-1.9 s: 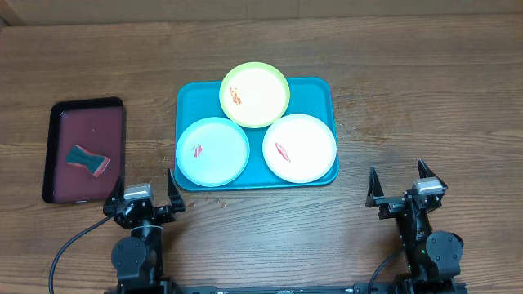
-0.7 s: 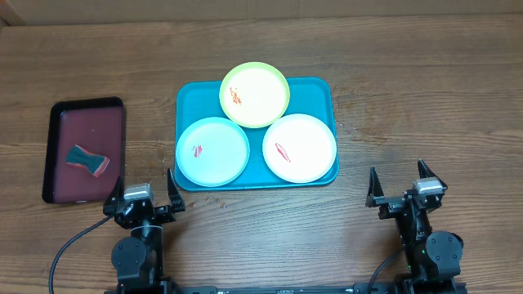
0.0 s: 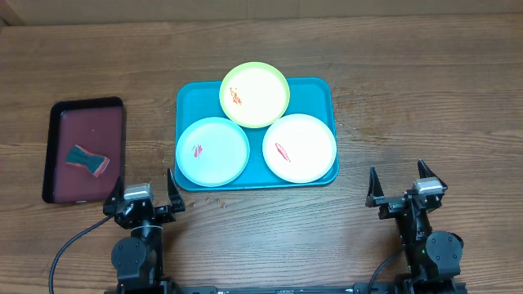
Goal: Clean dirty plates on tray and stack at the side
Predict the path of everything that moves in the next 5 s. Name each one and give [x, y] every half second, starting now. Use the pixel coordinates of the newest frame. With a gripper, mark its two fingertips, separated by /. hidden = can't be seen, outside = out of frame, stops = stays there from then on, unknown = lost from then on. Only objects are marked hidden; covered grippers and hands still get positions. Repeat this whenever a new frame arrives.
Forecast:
robot's left gripper: [122, 178]/[167, 171] [122, 178]/[167, 171] [122, 178]/[167, 171] [122, 178]/[167, 171] [124, 174]/[169, 168] [142, 159]/[195, 175] [165, 168]/[214, 198] [144, 156]/[197, 178] [115, 114]/[169, 118] [81, 102]/[128, 83] [51, 138]/[79, 104]

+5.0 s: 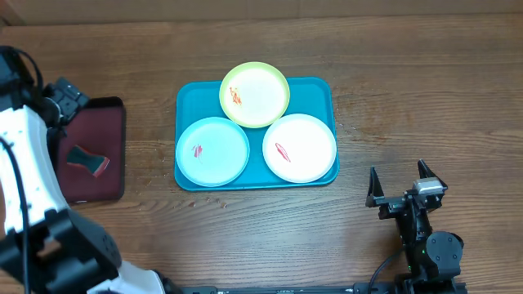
robot's left gripper: [51, 138]/[79, 104] [72, 156]/[96, 126] [73, 176]/[94, 148] [83, 165]/[87, 160] [89, 180]/[103, 160] [87, 176]/[101, 156] [67, 170]/[84, 148] [69, 182]/[93, 153] [93, 171]/[102, 158] [83, 179]/[105, 148] [90, 160]/[90, 160]

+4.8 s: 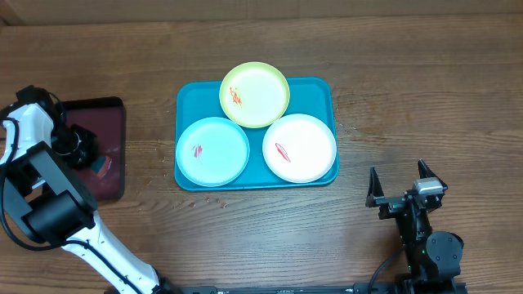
green and pink sponge: [92, 160] [67, 136] [43, 115] [58, 133] [74, 147] [108, 124] [144, 106] [220, 145] stops
robot's left gripper: [91, 165]/[95, 160] [67, 140]/[67, 140] [53, 121]/[53, 121] [60, 140]/[60, 140] [82, 157]/[82, 157] [54, 103]/[54, 102] [155, 105]/[155, 105] [224, 144]/[224, 144] [212, 145]/[225, 142] [201, 146]/[237, 139] [201, 146]/[237, 139]

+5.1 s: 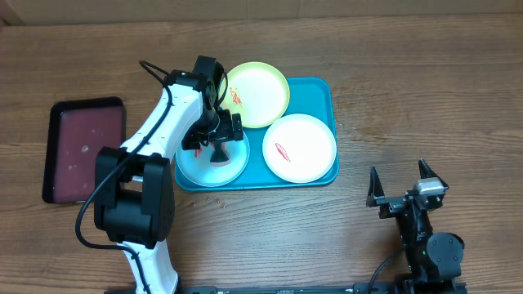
robot's left gripper: [201, 146]/[237, 139] [201, 146]/[237, 139] [201, 147]/[237, 140] [200, 147]/[237, 140] [201, 146]/[237, 139] [201, 140]/[228, 131] [196, 145]/[216, 137] [192, 149]/[214, 141] [192, 149]/[214, 141] [203, 143]/[222, 136] [217, 151]/[227, 147]
robot's right gripper: [373, 166]/[419, 160] [373, 181]/[426, 157] [398, 143]/[457, 125] [326, 108]/[355, 100] [297, 88]/[323, 86] [270, 103]/[289, 104] [247, 127]/[261, 127] [239, 131]/[253, 128] [243, 141]/[254, 138] [249, 142]/[252, 141] [250, 143]/[252, 142]

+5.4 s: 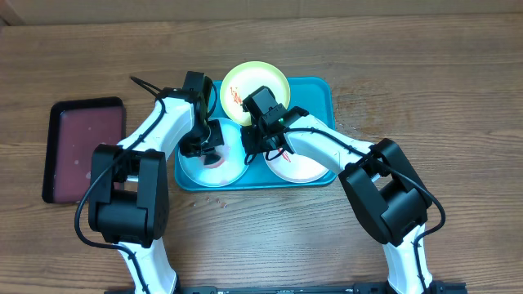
green and pink sponge: [209, 153] [194, 154] [199, 151] [204, 149] [209, 147] [214, 154] [206, 151] [220, 149] [200, 155] [144, 137] [93, 150]
light blue plate: [214, 152] [214, 152] [214, 151] [215, 150] [215, 149] [215, 149] [215, 149] [215, 149] [217, 151] [220, 135] [218, 107]
robot's left gripper: [207, 152]/[208, 152] [191, 153]/[191, 153] [227, 157]/[228, 156] [200, 163]/[201, 163] [216, 144]/[216, 143] [221, 158]/[221, 158] [196, 148]/[196, 148] [233, 149]/[234, 149] [198, 157]/[199, 156] [153, 116]/[153, 116] [87, 146]/[88, 145]
robot's right gripper: [250, 143]/[253, 143] [250, 144]/[253, 144] [250, 144]/[253, 144] [251, 145]/[253, 144] [251, 145]/[253, 144] [251, 145]/[252, 145] [251, 145]/[252, 145] [251, 145]/[252, 145] [252, 146]/[252, 146] [254, 132]/[254, 132] [251, 82]/[251, 82]

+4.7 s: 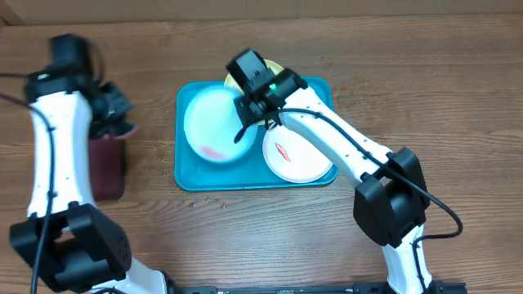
green and pink sponge: [116, 128] [85, 158] [81, 161] [82, 161] [84, 160] [85, 158] [85, 158] [87, 157] [96, 153] [104, 148] [106, 147]
light blue plate: [221, 124] [215, 99] [206, 87] [211, 88] [286, 71] [359, 57] [375, 81] [376, 96] stops
robot's left gripper: [116, 122]/[116, 122] [81, 154]/[81, 154] [79, 157]/[79, 157] [81, 156]/[81, 156] [83, 154]/[83, 154] [83, 154]/[83, 153] [84, 153]/[84, 153] [84, 153]/[84, 153] [90, 147]/[90, 147] [103, 140]/[104, 140] [105, 138]/[105, 138]
robot's right gripper: [255, 106]/[255, 106] [247, 79]/[247, 79] [225, 69]/[225, 69] [224, 88]/[224, 88] [301, 54]/[301, 54] [399, 70]/[399, 70] [407, 97]/[407, 97] [399, 103]/[415, 112] [354, 34]/[373, 38] [277, 65]/[301, 61] [284, 78]/[296, 76]

